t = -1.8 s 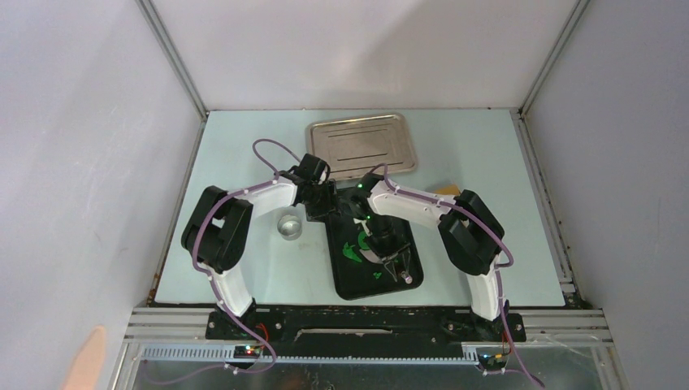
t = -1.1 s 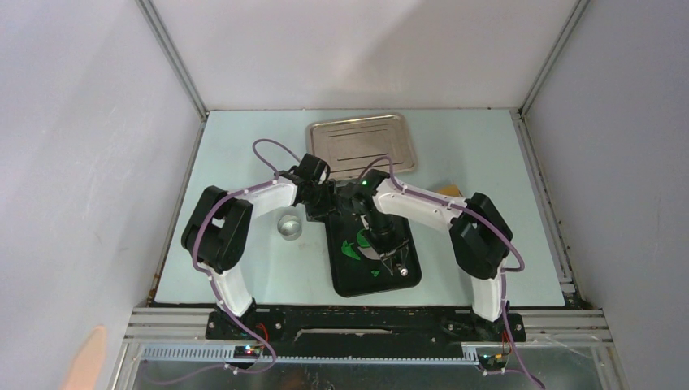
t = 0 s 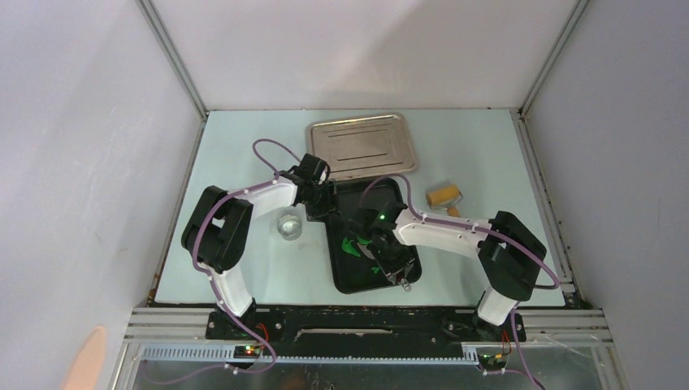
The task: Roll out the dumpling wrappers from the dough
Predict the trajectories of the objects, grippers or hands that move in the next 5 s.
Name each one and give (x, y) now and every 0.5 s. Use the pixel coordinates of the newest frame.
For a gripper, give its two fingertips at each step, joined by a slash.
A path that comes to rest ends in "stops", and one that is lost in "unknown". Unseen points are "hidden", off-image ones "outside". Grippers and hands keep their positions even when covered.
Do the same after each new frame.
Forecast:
black tray: (371, 235) (372, 234) (372, 234) (372, 233) (372, 233) (372, 233) (372, 233) (373, 227) (373, 222) stops
round green dough wrapper: (365, 234) (365, 233) (366, 232) (366, 231) (366, 231) (367, 232) (367, 232) (365, 228) (362, 224) stops
metal spatula with wooden handle: (385, 266) (382, 262) (382, 260) (382, 259) (382, 259) (387, 263) (377, 261) (375, 254) (373, 247) stops
forked green dough scrap: (350, 248) (350, 247) (350, 246) (350, 246) (351, 246) (351, 246) (351, 246) (352, 239) (352, 233) stops
robot's right gripper: (395, 279)/(402, 275) (392, 268)/(398, 265) (391, 270)/(397, 266) (391, 265)/(397, 263) (389, 266)/(396, 264) (396, 274)/(403, 271) (386, 270)/(393, 267) (386, 266)/(392, 263) (382, 257)/(389, 255) (378, 253)/(385, 250) (383, 257)/(389, 255)

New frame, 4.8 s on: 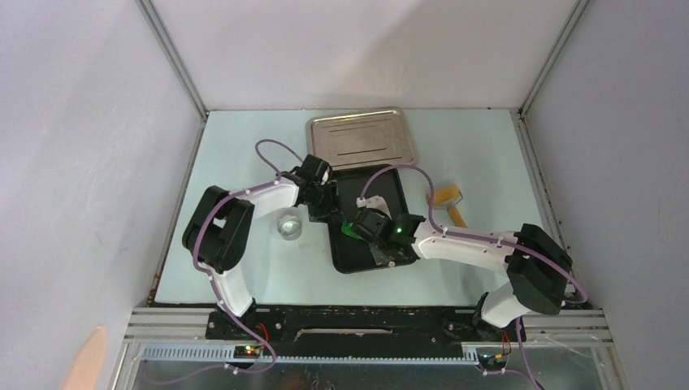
round green dough wrapper: (360, 221) (363, 219) (361, 219) (354, 219) (358, 199) (366, 164) (366, 149) (362, 141) stops
metal spatula with wooden handle: (372, 243) (378, 250) (376, 246) (370, 241) (373, 218) (379, 180) (378, 158) (376, 152) stops
robot's left gripper: (329, 221)/(344, 217) (329, 221)/(344, 217) (329, 221)/(344, 217) (329, 221)/(344, 217) (325, 221)/(341, 217) (320, 176)/(336, 171) (333, 136)/(345, 129) (362, 134)/(365, 126) (362, 141)/(366, 133) (366, 142)/(371, 135) (366, 146)/(371, 139)
robot's right gripper: (380, 254)/(387, 251) (387, 262)/(394, 260) (383, 255)/(389, 252) (374, 250)/(380, 247) (380, 237)/(387, 234) (386, 192)/(393, 190) (384, 167)/(389, 165) (380, 161)/(386, 158) stops

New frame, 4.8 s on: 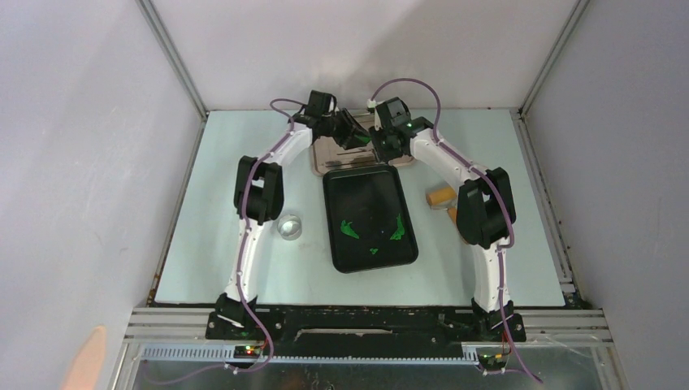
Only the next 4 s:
round green dough wrapper: (364, 138) (366, 137) (366, 138) (366, 140) (371, 144) (376, 145) stops
metal spatula with wooden handle: (376, 150) (378, 149) (378, 150) (380, 154) (391, 158) (407, 153) (425, 143) (482, 176) (486, 210)
robot's left gripper: (366, 144)/(372, 136) (366, 144)/(372, 137) (369, 141)/(374, 135) (369, 139)/(374, 133) (369, 135)/(374, 129) (368, 128)/(373, 121) (352, 130)/(358, 124) (312, 181)/(323, 175) (295, 220)/(312, 214)
robot's right gripper: (379, 158)/(385, 157) (382, 157)/(387, 155) (381, 159)/(387, 157) (383, 166)/(388, 164) (390, 164)/(396, 163) (418, 162)/(424, 161) (426, 153)/(433, 152) (483, 187)/(490, 189) (476, 190)/(506, 200)

